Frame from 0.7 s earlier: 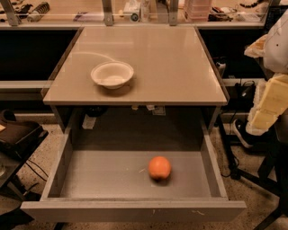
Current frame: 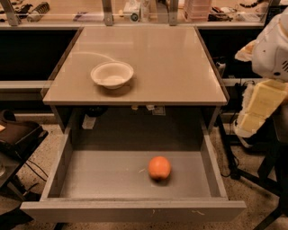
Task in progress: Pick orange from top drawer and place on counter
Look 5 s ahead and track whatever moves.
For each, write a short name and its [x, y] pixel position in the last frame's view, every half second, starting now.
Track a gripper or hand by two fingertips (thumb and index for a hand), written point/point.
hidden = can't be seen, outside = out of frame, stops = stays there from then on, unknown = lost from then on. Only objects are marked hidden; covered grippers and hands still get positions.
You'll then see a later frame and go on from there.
robot gripper: [241, 134]/[236, 57] [216, 150]/[212, 83] [190, 166]/[189, 109] [172, 176]/[173, 126] [168, 177]/[173, 128] [164, 178]/[173, 129] [161, 177]/[173, 129] [157, 175]/[174, 128] [156, 180]/[173, 136] [156, 186]/[173, 145] [156, 183]/[169, 148]
human hand: outside outside outside outside outside [274, 54]/[278, 49] [275, 54]/[279, 49] [276, 53]/[281, 49] [271, 54]/[274, 50] [265, 56]/[266, 52] [269, 59]/[272, 53]

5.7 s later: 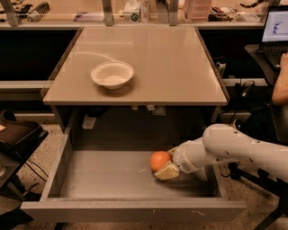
orange: [161, 163] [168, 148] [177, 119] [181, 88] [182, 73] [181, 66] [181, 58] [181, 50] [182, 52] [185, 59] [186, 62]
robot gripper: [157, 176]/[163, 155] [163, 163]/[170, 142] [171, 135]/[179, 112] [173, 106]/[182, 83] [174, 91]/[182, 68] [174, 82]/[180, 61] [174, 73]/[179, 53] [174, 63]/[179, 45] [175, 63]/[180, 46] [178, 70]/[183, 53] [179, 72]/[184, 56]

